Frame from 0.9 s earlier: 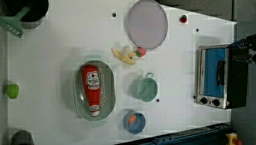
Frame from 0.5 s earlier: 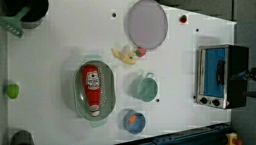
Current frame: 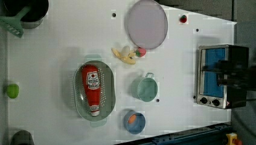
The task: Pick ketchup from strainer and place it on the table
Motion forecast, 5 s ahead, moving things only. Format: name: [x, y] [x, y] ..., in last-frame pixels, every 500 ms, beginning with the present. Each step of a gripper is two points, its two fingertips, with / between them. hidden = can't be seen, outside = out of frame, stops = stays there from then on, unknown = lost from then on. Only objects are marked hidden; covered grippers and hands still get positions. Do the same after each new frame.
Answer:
red ketchup bottle: [92, 88] [92, 88] [92, 88] [92, 88] [93, 88] [93, 85] [104, 86] [133, 70] [167, 54] [189, 59] [187, 70]
black robot gripper: [203, 68]/[218, 82] [140, 83]/[156, 88] [103, 89]/[120, 91] [90, 91]/[107, 92] [86, 92]/[102, 92] [87, 90]/[100, 90] [98, 91]/[111, 91] [126, 74]/[139, 76] [160, 56]/[174, 61] [182, 59]/[195, 67] [181, 70]/[193, 77]

